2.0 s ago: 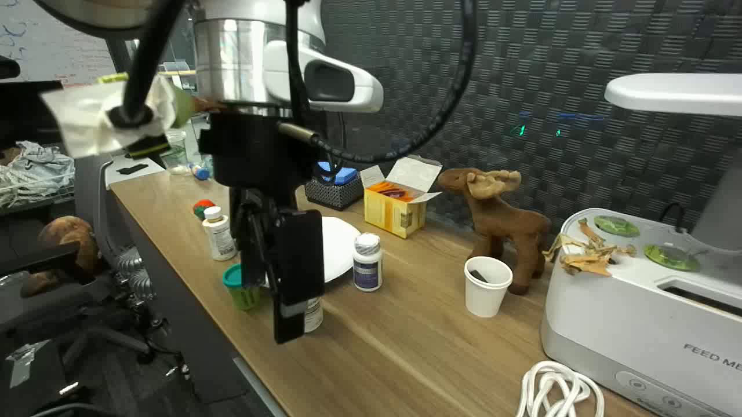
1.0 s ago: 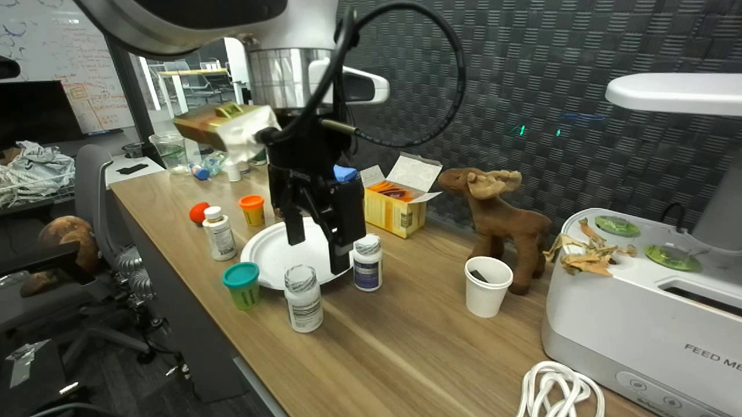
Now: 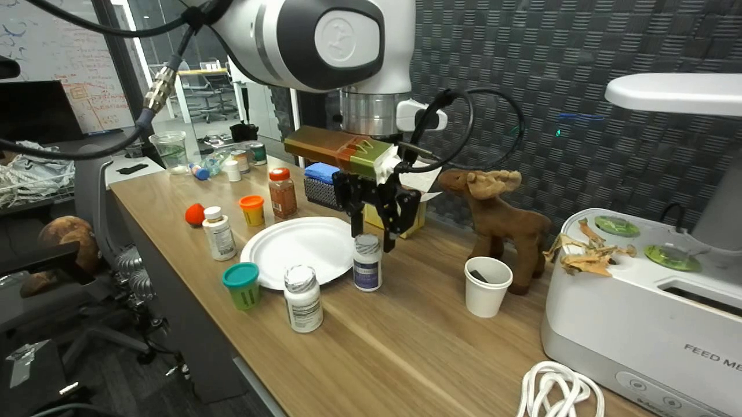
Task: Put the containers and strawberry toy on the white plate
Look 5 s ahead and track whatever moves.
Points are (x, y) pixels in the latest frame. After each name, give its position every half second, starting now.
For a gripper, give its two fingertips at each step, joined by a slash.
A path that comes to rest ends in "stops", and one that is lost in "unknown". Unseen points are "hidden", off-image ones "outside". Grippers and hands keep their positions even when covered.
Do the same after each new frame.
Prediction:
white pill bottle with purple label: (368, 263) (357, 250) (346, 236) (338, 226) stops
wide white pill bottle: (304, 299) (304, 299) (304, 299) (304, 299) (304, 299) (304, 299) (304, 299) (304, 299) (304, 299) (306, 300) (326, 274)
gripper: (389, 251)/(357, 237) (393, 250)/(371, 243) (382, 215)/(362, 211) (350, 210)/(333, 207) (354, 208)/(338, 204) (364, 194)/(328, 187) (373, 207)/(335, 194) (334, 278)/(305, 248) (307, 306)/(285, 268) (305, 305)/(295, 284) (323, 282)/(313, 266)

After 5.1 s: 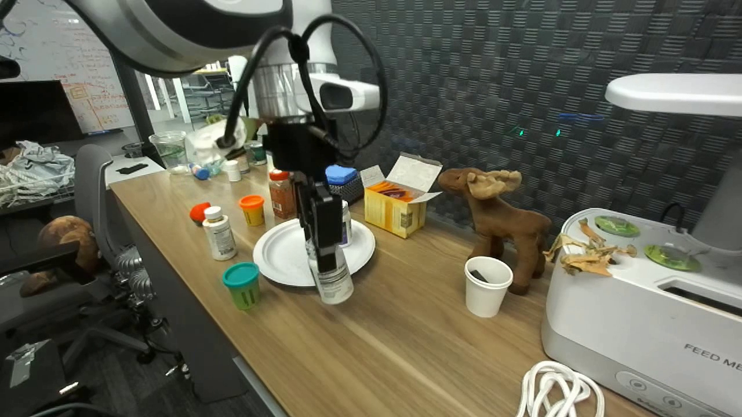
wide white pill bottle: (329, 270) (345, 234) (354, 233) (355, 231) (355, 231) (357, 238) (350, 240) stops
gripper: (327, 272)/(316, 257) (349, 229)/(335, 218) (358, 237)/(344, 225) (357, 234)/(342, 222) (358, 235)/(343, 224) (362, 239)/(346, 228) (353, 243)/(337, 232) (368, 234)/(339, 218) (345, 216)/(320, 199) (289, 261)/(273, 234) (257, 288)/(242, 259)

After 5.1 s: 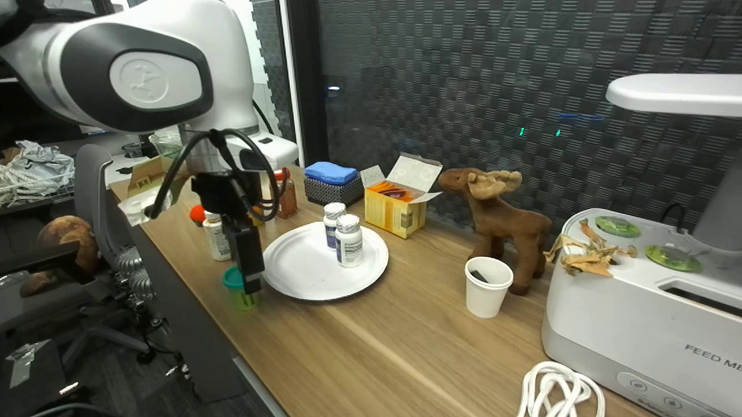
green tub with teal lid: (242, 285) (242, 285) (245, 280) (270, 274) (299, 269) (323, 265) (331, 266) stops
gripper: (254, 290)/(240, 261) (243, 298)/(234, 274) (245, 293)/(239, 276) (264, 274)/(258, 257) (311, 266)/(303, 249) (325, 278)/(316, 260) (334, 277)/(324, 260) (344, 267)/(323, 239) (319, 220)/(298, 199) (277, 205)/(259, 185) (249, 218)/(233, 198)

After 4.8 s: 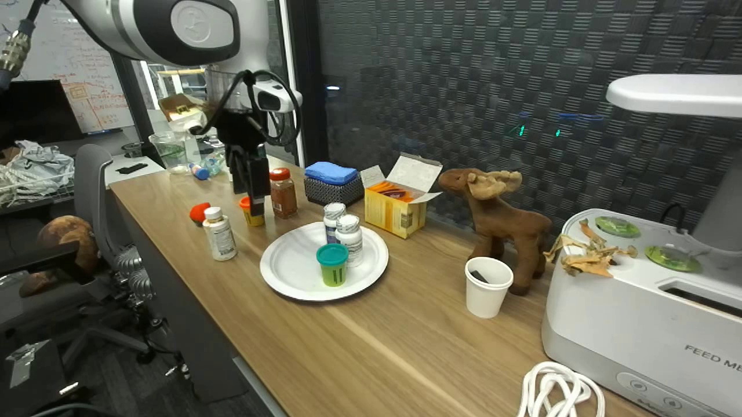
white bottle with narrow cap: (219, 234) (219, 234) (219, 234) (219, 232) (221, 230) (246, 218) (286, 218) (307, 230) (312, 238) (315, 237) (319, 237)
gripper: (258, 214)/(241, 194) (239, 223)/(223, 203) (224, 226)/(212, 207) (213, 226)/(208, 215) (213, 222)/(209, 213) (234, 207)/(232, 198) (279, 207)/(276, 197) (304, 222)/(300, 210) (304, 231)/(300, 219) (309, 230)/(305, 218) (312, 233)/(307, 219)

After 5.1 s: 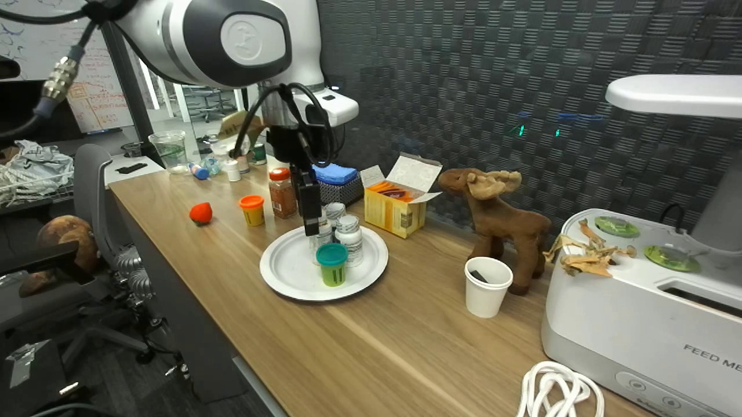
yellow tub with orange lid: (253, 210) (253, 210) (253, 210) (253, 210) (253, 210) (253, 210) (253, 210) (259, 210) (278, 199) (291, 202) (296, 216)
gripper: (313, 234)/(306, 217) (310, 203)/(295, 186) (280, 185)/(260, 174) (269, 183)/(248, 173) (263, 195)/(240, 184) (257, 204)/(234, 193) (255, 210)/(239, 202) (258, 209)/(245, 203) (279, 198)/(266, 192) (294, 196)/(283, 189) (295, 220)/(284, 212)

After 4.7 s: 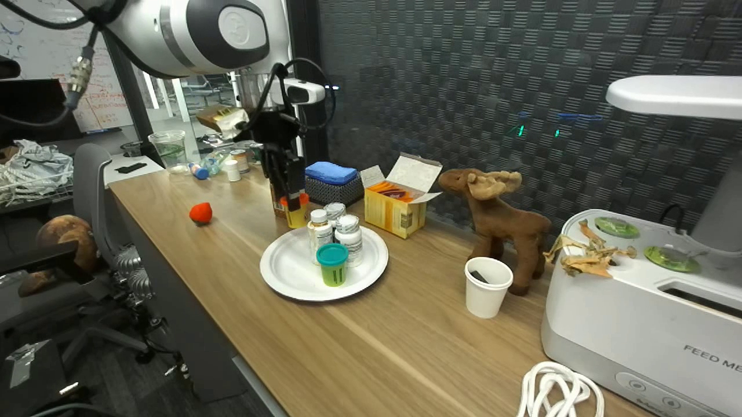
yellow tub with orange lid: (294, 211) (297, 221) (299, 231) stops
gripper: (295, 209)/(283, 202) (298, 222)/(287, 214) (300, 230)/(289, 221) (302, 235)/(288, 223) (306, 205)/(285, 192) (298, 171)/(268, 164) (292, 168)/(256, 161) (291, 173)/(257, 166) (291, 175)/(259, 169) (301, 180)/(271, 175) (296, 184)/(281, 181)

